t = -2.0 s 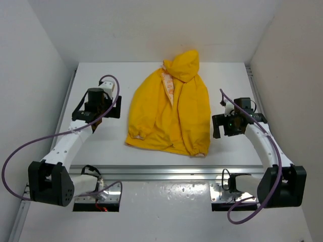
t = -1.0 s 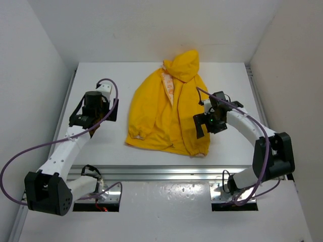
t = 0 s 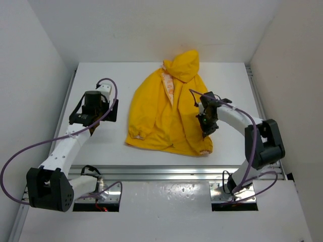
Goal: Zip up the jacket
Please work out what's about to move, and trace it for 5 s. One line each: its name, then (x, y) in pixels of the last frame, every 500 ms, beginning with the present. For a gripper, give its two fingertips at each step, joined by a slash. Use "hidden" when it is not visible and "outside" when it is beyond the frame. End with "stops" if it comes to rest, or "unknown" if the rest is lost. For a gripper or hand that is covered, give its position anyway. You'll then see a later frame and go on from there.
yellow hooded jacket: (172, 110) (179, 108) (179, 110) (179, 110) (180, 108) (179, 107) stops
robot's left gripper: (95, 110)/(113, 114) (104, 107)/(121, 112) (129, 112)/(143, 120) (137, 126)/(137, 126) (129, 104)/(129, 104) (96, 92)/(112, 94) (138, 108)/(146, 123) (146, 119)/(152, 133) (142, 112)/(150, 125) (149, 122)/(154, 136) (170, 126)/(171, 141)
robot's right gripper: (204, 136)/(205, 136) (241, 110)/(245, 110) (225, 120)/(243, 120) (209, 126)/(225, 122) (218, 120)/(233, 114) (239, 106)/(256, 102) (196, 129)/(206, 119) (198, 144)/(208, 139) (205, 136)/(206, 136) (216, 127)/(216, 127) (209, 130)/(210, 130)

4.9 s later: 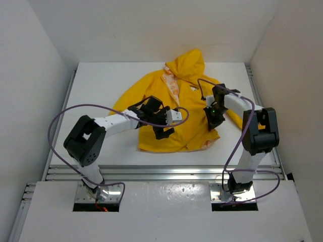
robot's left gripper: (166, 123)/(169, 137) (173, 137)/(174, 139) (163, 129)/(163, 129) (164, 132)/(164, 132) (166, 131)/(166, 131) (166, 132)/(166, 132) (166, 131)/(166, 131) (149, 104)/(156, 115) (149, 123)/(156, 126) (157, 123)/(160, 126) (156, 125)/(159, 128)
robot's right gripper: (209, 130)/(210, 130) (210, 129)/(210, 129) (211, 130)/(214, 130) (194, 116)/(198, 114) (181, 131)/(182, 129) (177, 136)/(178, 133) (175, 138)/(175, 137) (166, 128)/(166, 128) (161, 122)/(161, 122) (161, 125)/(161, 125) (162, 128)/(162, 128)

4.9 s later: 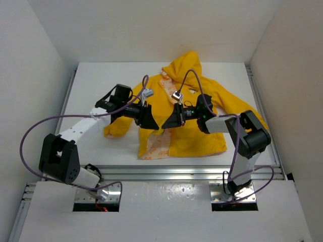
robot's left gripper: (156, 125)/(159, 128) (157, 130)/(160, 135) (158, 130)/(161, 133) (159, 126)/(161, 128) (160, 127)/(161, 130) (160, 129)/(162, 132) (161, 130)/(162, 131) (162, 130)/(162, 131) (161, 130)/(161, 130) (155, 127)/(155, 127) (149, 122)/(149, 122)
robot's right gripper: (162, 127)/(162, 127) (163, 130)/(163, 130) (161, 124)/(161, 125) (161, 125)/(161, 125) (161, 125)/(161, 125) (161, 126)/(161, 126) (161, 126)/(161, 126) (161, 126)/(161, 126) (163, 124)/(163, 126) (179, 131)/(183, 128) (184, 153)/(190, 150)

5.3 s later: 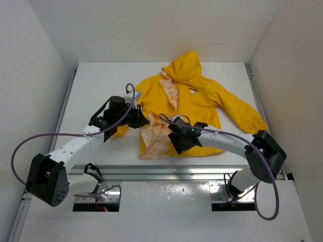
robot's right gripper: (179, 150)/(188, 145) (175, 149)/(186, 144) (184, 149)/(184, 149) (202, 135)/(202, 135) (199, 153)/(199, 153) (190, 158)/(203, 152) (187, 158)/(201, 155) (186, 158)/(198, 156) (185, 158)/(195, 156) (186, 159)/(195, 157) (183, 159)/(194, 157)

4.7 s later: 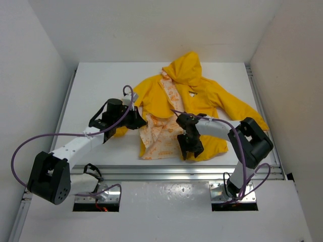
yellow hooded jacket: (184, 112) (184, 112) (184, 112) (184, 111) (180, 112) (178, 118) (179, 120) (179, 121) (179, 122) stops
robot's left gripper: (146, 123)/(146, 123) (146, 123)/(146, 123) (146, 124)/(146, 124) (152, 126)/(152, 126) (161, 126)/(161, 126) (165, 129)/(165, 129) (170, 131)/(170, 131) (166, 124)/(166, 124) (165, 127)/(165, 127) stops
robot's right gripper: (185, 159)/(195, 157) (183, 158)/(192, 157) (189, 155)/(189, 155) (187, 135)/(188, 135) (174, 119)/(174, 119) (177, 127)/(178, 127) (178, 127)/(178, 127) (178, 125)/(178, 125) (176, 124)/(176, 124) (174, 125)/(174, 125) (173, 127)/(173, 127)

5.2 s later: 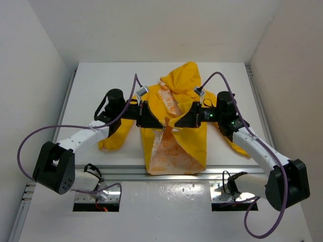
yellow hooded jacket: (177, 123) (177, 123) (177, 123) (175, 123) (173, 119) stops
robot's left gripper: (163, 126)/(163, 126) (163, 127)/(163, 127) (163, 127)/(163, 127) (159, 123)/(159, 123) (149, 96)/(149, 96) (150, 96)/(150, 96) (154, 99)/(154, 99) (153, 101)/(153, 101) (152, 99)/(152, 99) stops
robot's right gripper: (174, 124)/(175, 124) (172, 124)/(172, 124) (171, 126)/(172, 126) (170, 120)/(170, 120) (167, 94)/(167, 94) (164, 84)/(164, 84) (161, 97)/(161, 97) stops

